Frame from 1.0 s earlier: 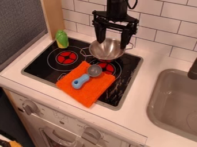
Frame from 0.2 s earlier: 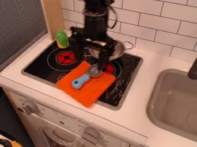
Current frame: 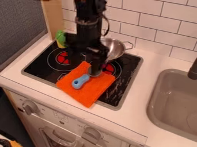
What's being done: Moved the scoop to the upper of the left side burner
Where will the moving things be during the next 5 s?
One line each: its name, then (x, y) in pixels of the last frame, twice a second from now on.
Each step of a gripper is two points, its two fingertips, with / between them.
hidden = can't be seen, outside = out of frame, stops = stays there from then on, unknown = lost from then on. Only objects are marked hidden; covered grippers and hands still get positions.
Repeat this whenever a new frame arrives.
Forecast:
grey scoop with blue handle: (88, 76) (87, 76) (87, 74) (87, 75) (86, 76) (86, 76) (85, 75) (85, 69) (88, 37) (77, 35) (80, 39)
black robot gripper: (73, 66)/(95, 75) (74, 78)/(93, 87) (78, 79)/(90, 87) (76, 77)/(91, 85) (73, 75)/(93, 84) (72, 79)/(90, 87) (75, 82)/(83, 85) (76, 76)/(85, 80) (77, 44)/(88, 46) (69, 40)/(77, 42) (72, 44)/(80, 45)

